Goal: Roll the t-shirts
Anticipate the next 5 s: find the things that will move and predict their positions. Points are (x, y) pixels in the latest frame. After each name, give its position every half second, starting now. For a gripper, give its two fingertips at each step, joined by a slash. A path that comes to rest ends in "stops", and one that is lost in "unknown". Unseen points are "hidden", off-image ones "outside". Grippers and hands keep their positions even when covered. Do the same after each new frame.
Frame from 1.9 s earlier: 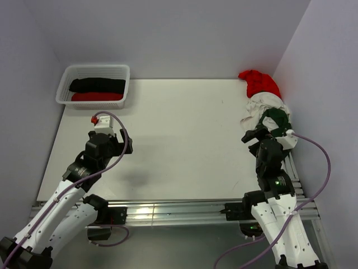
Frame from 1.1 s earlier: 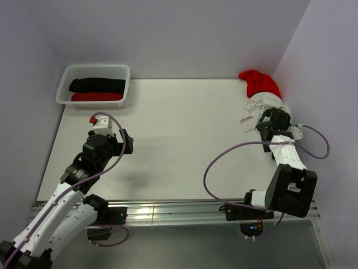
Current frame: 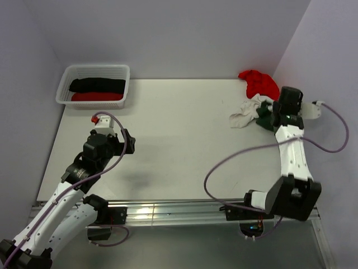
white t-shirt with green sleeves: (265, 115) (237, 114) (197, 119) (181, 129) (180, 131) (181, 130) (188, 130) (194, 130) (199, 136) stops
robot's left gripper: (115, 139)/(134, 138) (114, 138)/(133, 138) (112, 138)/(131, 137) (113, 133)/(132, 138) (138, 140)/(150, 150) (150, 139)/(162, 147) (157, 144)/(157, 144) (163, 95)/(163, 95) (147, 114)/(163, 110) (165, 127)/(179, 127) (177, 138)/(188, 140)
robot's right gripper: (281, 106)/(281, 106) (265, 48)/(265, 48) (197, 81)/(197, 81) (184, 97)/(184, 97) (180, 99)/(180, 99) (179, 99)/(179, 99) (203, 102)/(203, 102) (212, 38)/(214, 41) (203, 97)/(213, 108) (199, 132)/(204, 134) (209, 136)/(213, 138)

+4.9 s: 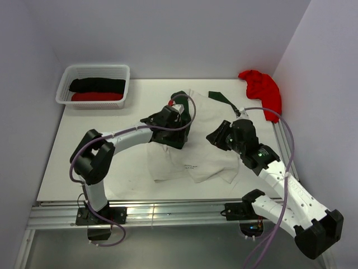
white t-shirt with green sleeves: (197, 136) (197, 136) (197, 136) (197, 136) (197, 136) (195, 136) (194, 136) (194, 136) (195, 138) (197, 144) (197, 147)
robot's left gripper: (175, 139)/(187, 140) (177, 136)/(187, 138) (177, 142)/(186, 144) (180, 146)/(182, 147) (182, 131)/(183, 131) (155, 112)/(155, 111) (135, 109)/(135, 109) (133, 123)/(133, 123) (132, 123)/(132, 123) (138, 125)/(138, 125) (138, 125)/(138, 125)
robot's right gripper: (207, 136)/(211, 138) (210, 136)/(214, 138) (212, 137)/(216, 139) (213, 138)/(218, 140) (200, 146)/(207, 148) (157, 169)/(166, 167) (143, 178)/(152, 175) (152, 175)/(160, 173) (160, 177)/(160, 177) (179, 195)/(186, 193) (161, 196)/(165, 194)

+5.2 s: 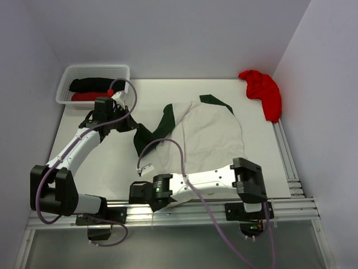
white t-shirt with green sleeves: (197, 149) (197, 150) (197, 150) (197, 150) (197, 150) (196, 145) (191, 128) (163, 124) (157, 139) (140, 124) (123, 146)
robot's left gripper: (138, 126)/(138, 126) (138, 125)/(138, 125) (138, 126)/(138, 126) (138, 125)/(138, 125) (136, 124)/(136, 124) (136, 125)/(136, 125) (131, 90)/(131, 90) (82, 78)/(82, 78) (74, 80)/(74, 80) (12, 74)/(12, 74) outside
robot's right gripper: (157, 204)/(163, 200) (157, 209)/(163, 204) (155, 205)/(161, 201) (156, 203)/(162, 198) (177, 203)/(183, 198) (176, 197)/(176, 197) (204, 161)/(204, 161) (213, 139)/(213, 139) (223, 116)/(223, 116) (239, 94)/(239, 94) (242, 107)/(242, 107)

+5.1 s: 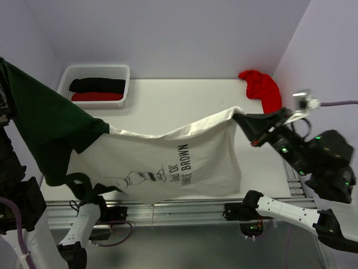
white t-shirt with green sleeves: (120, 150) (120, 122) (129, 106) (130, 130) (137, 166) (154, 172) (160, 165) (170, 163) (172, 154) (180, 134) (183, 130)
robot's left gripper: outside (5, 27)/(5, 27) (13, 26)/(13, 26) outside outside outside (67, 82)/(67, 82) (116, 90)/(116, 90) (128, 77)/(128, 77) (140, 58)/(150, 48) (139, 63)/(152, 53)
robot's right gripper: (232, 112)/(232, 112) (229, 84)/(229, 84) (244, 66)/(244, 66) (272, 106)/(272, 106) (291, 118)/(291, 118) (297, 130)/(297, 130) (241, 124)/(241, 124) (234, 124)/(234, 124) (231, 110)/(231, 110) (230, 74)/(237, 82) (240, 102)/(247, 107)

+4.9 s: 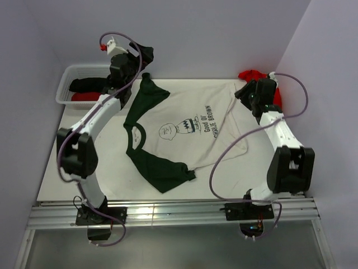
robot's left gripper: (139, 59)/(152, 49) (145, 121)/(159, 113) (143, 134)/(158, 125) (142, 140)/(155, 130) (142, 139)/(154, 129) (141, 137)/(152, 126) (136, 140)/(148, 129) (130, 130)/(144, 120) (129, 135)/(143, 125) (130, 136)/(144, 127) (136, 139)/(151, 130)
robot's right gripper: (237, 94)/(244, 100) (240, 133)/(248, 139) (236, 138)/(243, 144) (238, 136)/(244, 142) (242, 143)/(243, 144) (257, 150)/(258, 150) (257, 149)/(261, 162) (258, 153)/(261, 160) (263, 153)/(267, 167) (262, 149)/(266, 161) (258, 151)/(261, 158)

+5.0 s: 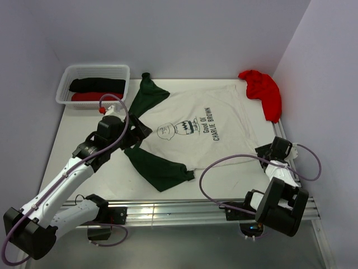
robot's left gripper: (136, 139)/(151, 130) (138, 159)/(154, 150) (142, 181)/(158, 172) (149, 184)/(161, 178) (156, 179)/(158, 178) (148, 162)/(152, 160) (147, 184)/(159, 179) (153, 186)/(160, 182) (158, 182)/(158, 182) (155, 165)/(155, 165) (154, 146)/(154, 146)

